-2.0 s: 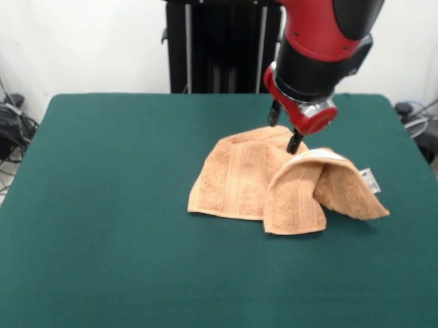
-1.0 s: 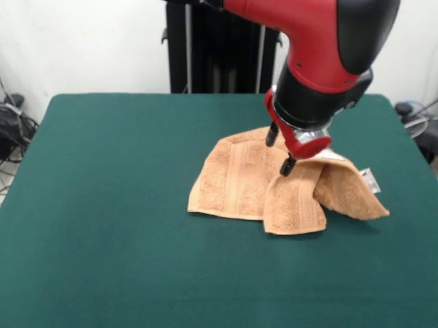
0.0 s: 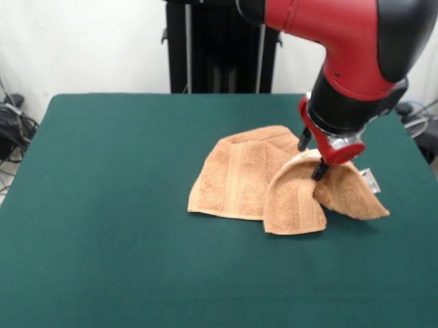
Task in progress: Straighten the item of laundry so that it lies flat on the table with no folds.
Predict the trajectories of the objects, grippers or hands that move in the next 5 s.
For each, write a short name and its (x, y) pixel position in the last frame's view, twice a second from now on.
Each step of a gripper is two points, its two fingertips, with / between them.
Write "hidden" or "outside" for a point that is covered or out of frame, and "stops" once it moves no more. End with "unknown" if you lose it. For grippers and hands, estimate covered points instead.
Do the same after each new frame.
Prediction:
gripper: (312, 175)/(300, 153) (319, 179)/(307, 157) (329, 187)/(316, 165) (345, 192)/(332, 170) (348, 191)/(336, 169) (347, 190)/(335, 168) (323, 186)/(312, 163) (261, 192)/(255, 169) (239, 233)/(229, 212) (258, 235)/(236, 224) (320, 210)/(293, 206)

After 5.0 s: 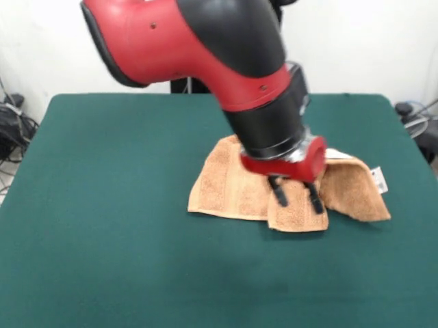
gripper: (312, 214)/(286, 209) (368, 185)/(337, 185) (374, 170)/(343, 172) (371, 168)/(341, 170) (369, 168)/(338, 170) (363, 169)/(333, 171) (337, 172)/(309, 173) (328, 173)/(301, 174) (326, 173)/(298, 175) (322, 176)/(295, 177) (316, 179)/(290, 179)

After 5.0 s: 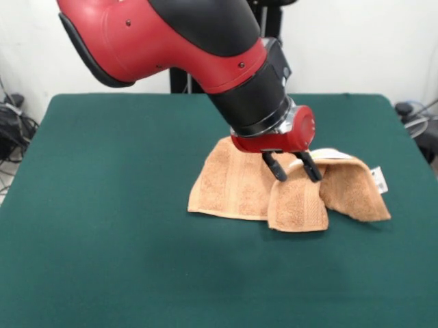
gripper: (316, 179)/(290, 179) (314, 179)/(288, 180) (308, 184)/(282, 184) (309, 187)/(284, 188) (309, 189)/(284, 189) (298, 196)/(275, 196) (292, 209)/(269, 208) (293, 213)/(270, 211) (296, 212)/(273, 211) (303, 212)/(279, 212) (318, 213)/(294, 214)

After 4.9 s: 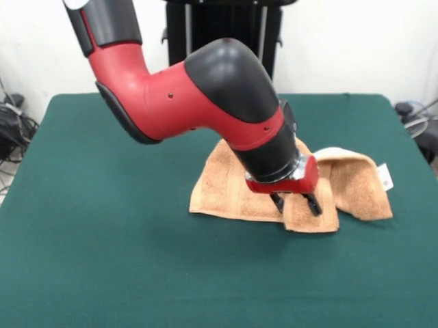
gripper: (316, 213)/(292, 213) (318, 214)/(294, 214) (317, 218)/(293, 218) (317, 219)/(292, 219) (313, 220)/(289, 220) (310, 220)/(285, 220) (305, 220)/(280, 219) (278, 218)/(278, 218) (283, 217)/(283, 217) (291, 214)/(290, 214) (304, 217)/(279, 216)

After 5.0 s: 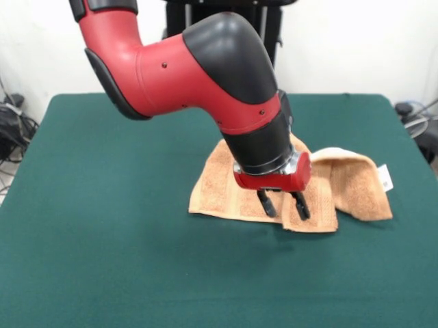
peach towel: (288, 182) (288, 182) (288, 182) (289, 182) (290, 182) (290, 182) (290, 182) (290, 181) (278, 180) (265, 175) (247, 158)
gripper: (304, 216)/(279, 215) (304, 219)/(279, 218) (308, 219)/(283, 218) (322, 220)/(297, 220) (331, 221)/(305, 221) (318, 222)/(318, 222) (318, 222)/(318, 222) (316, 216)/(316, 216) (272, 191)/(272, 191) (220, 163)/(220, 163) (209, 123)/(209, 123)

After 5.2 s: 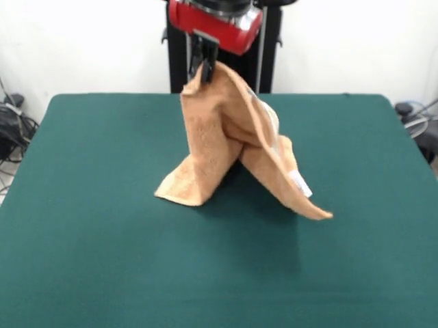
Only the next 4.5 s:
peach towel: (235, 144) (221, 138) (216, 161) (217, 178) (221, 183) (241, 184) (281, 161) (302, 143) (265, 153) (253, 161)
gripper: (202, 88)/(202, 88) (189, 55)/(189, 55) (175, 89)/(175, 89) (154, 134)/(154, 134) (181, 150)/(181, 150) (248, 140)/(248, 140) (333, 84)/(333, 84) (315, 53)/(315, 53) (228, 66)/(228, 66) (191, 86)/(191, 86)

